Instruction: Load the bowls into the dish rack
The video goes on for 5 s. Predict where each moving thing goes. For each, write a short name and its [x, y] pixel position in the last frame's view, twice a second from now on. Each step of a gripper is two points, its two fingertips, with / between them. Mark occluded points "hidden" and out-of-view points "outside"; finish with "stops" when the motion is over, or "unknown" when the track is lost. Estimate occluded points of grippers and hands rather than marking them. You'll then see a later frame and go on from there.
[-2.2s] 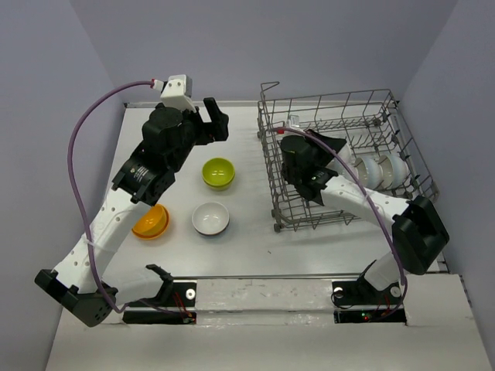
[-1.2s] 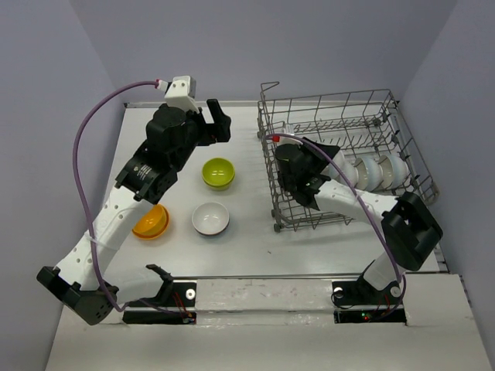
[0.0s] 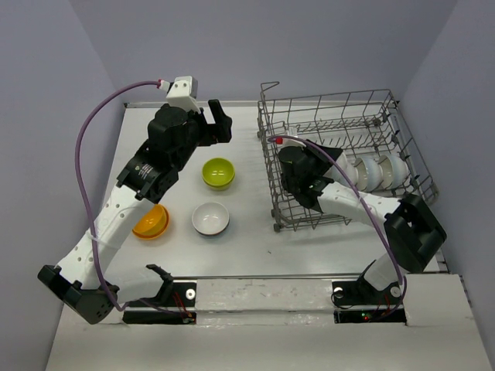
white bowl: [334, 165] [331, 164] [329, 162] [329, 162] [329, 164] [329, 165] [329, 167] [330, 168] [330, 165] [330, 154] [325, 184]
robot's left gripper: [201, 120]/[230, 119] [204, 121]/[233, 120] [205, 121]/[234, 120] [205, 121]/[234, 120] [205, 120]/[234, 120] [206, 121]/[235, 120] [209, 123]/[237, 123] [212, 123]/[240, 123] [215, 125]/[243, 125] [217, 126]/[245, 127] [219, 128]/[246, 128]
robot's right gripper: [340, 149]/[341, 149] [335, 146]/[336, 145] [334, 146]/[335, 145] [335, 147]/[336, 146] [335, 148]/[336, 147] [335, 149]/[336, 148] [335, 151]/[336, 150] [336, 152]/[337, 151] [336, 148]/[337, 147] [339, 139]/[340, 138] [337, 117]/[339, 117]

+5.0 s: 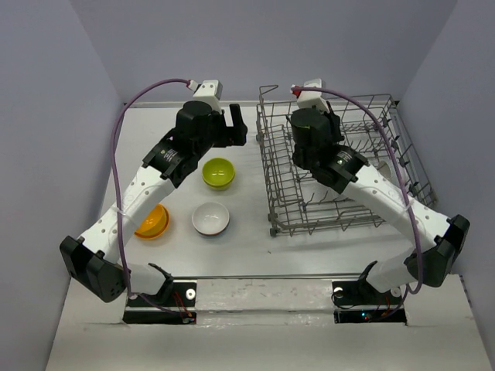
robot's left gripper: [219, 128]/[246, 128] [219, 128]/[247, 128] [220, 128]/[247, 128] [221, 128]/[248, 129] [221, 128]/[248, 129] [221, 128]/[248, 129] [222, 128]/[249, 129] [222, 128]/[249, 129] [222, 128]/[249, 129] [223, 129]/[250, 129] [236, 129]/[261, 129]
robot's right gripper: [336, 117]/[338, 116] [329, 156]/[330, 155] [346, 161]/[347, 160] [344, 158]/[344, 158] [340, 158]/[341, 157] [338, 157]/[338, 156] [336, 157]/[336, 156] stops

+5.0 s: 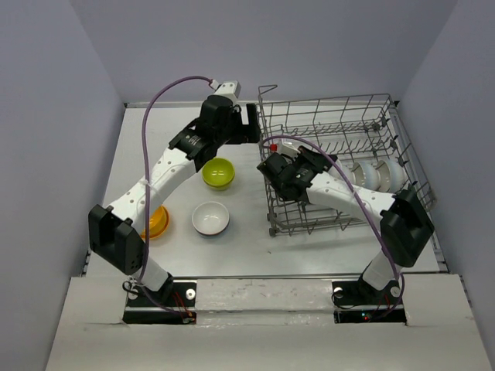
pale blue-white bowl: [366, 178] [366, 179] [366, 179] [365, 179] [364, 179] [363, 180] [362, 180] [362, 181] [361, 182] [361, 185] [363, 188]
pale blue-white bowl: [343, 180] [343, 181] [342, 181] [342, 181] [341, 182] [340, 182] [339, 183] [338, 184] [338, 184] [338, 187] [339, 190]
robot's left gripper: [235, 130]/[260, 130] [243, 114]/[268, 112] [249, 120]/[272, 118] [264, 119]/[268, 118] [263, 120]/[266, 119] [262, 121]/[265, 120] [262, 121]/[265, 120] [262, 121]/[265, 120] [261, 122]/[264, 121] [261, 124]/[264, 123] [260, 127]/[263, 126]
robot's right gripper: [333, 158]/[334, 157] [333, 159]/[334, 158] [333, 159]/[334, 158] [333, 159]/[334, 158] [333, 160]/[334, 159] [330, 160]/[331, 159] [328, 160]/[329, 159] [328, 160]/[329, 159] [326, 161]/[327, 159] [321, 164]/[322, 162] [325, 167]/[326, 166]

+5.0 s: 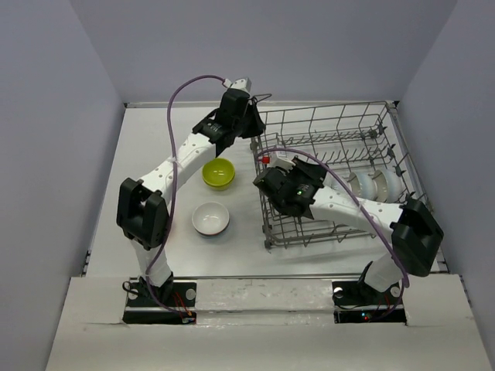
robot's left gripper: [260, 127]/[263, 126] [255, 131]/[258, 130] [253, 133]/[256, 132] stops
robot's right gripper: [325, 167]/[326, 166] [325, 169]/[326, 168] [327, 169]/[328, 168] [326, 168]/[327, 167] [325, 169]/[327, 167] [320, 176]/[325, 170] [320, 179]/[326, 173] [322, 175]/[322, 175] stops

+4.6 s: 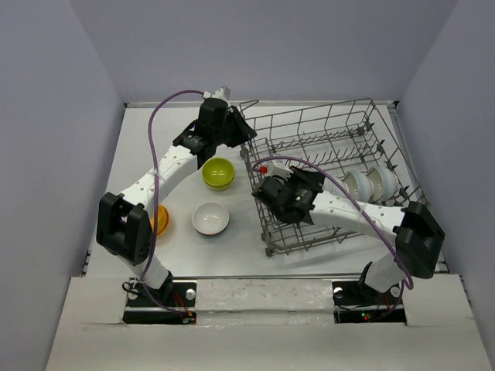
robot's right gripper: [323, 172]/[323, 172] [322, 172]/[322, 172] [321, 171]/[322, 170] [321, 170]/[322, 170] [320, 172]/[324, 167] [313, 178]/[321, 171] [313, 186]/[322, 178] [321, 181]/[321, 181] [322, 180]/[323, 179] [318, 174]/[319, 174] [313, 171]/[314, 171]

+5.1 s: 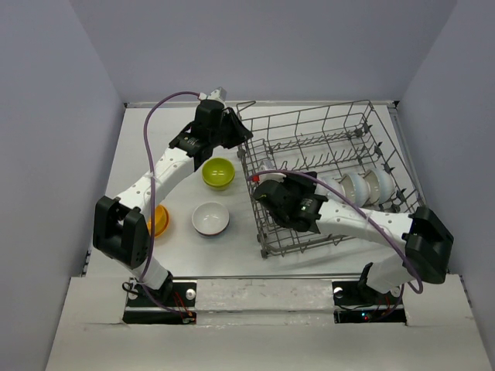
robot's left gripper: [248, 135]/[251, 134] [248, 135]/[251, 134] [248, 135]/[251, 134] [248, 135]/[251, 134] [248, 135]/[251, 134] [248, 135]/[251, 134] [247, 135]/[250, 134] [245, 136]/[248, 135] [237, 85]/[256, 83] [163, 119]/[186, 109] [163, 165]/[183, 155]
robot's right gripper: [313, 172]/[313, 172] [311, 173]/[312, 172] [300, 179]/[302, 176] [294, 183]/[299, 178] [290, 187]/[297, 181] [286, 191]/[298, 182] [290, 188]/[313, 175] [306, 169]/[338, 162] [322, 164]/[357, 160] [325, 161]/[361, 159] [318, 155]/[350, 153]

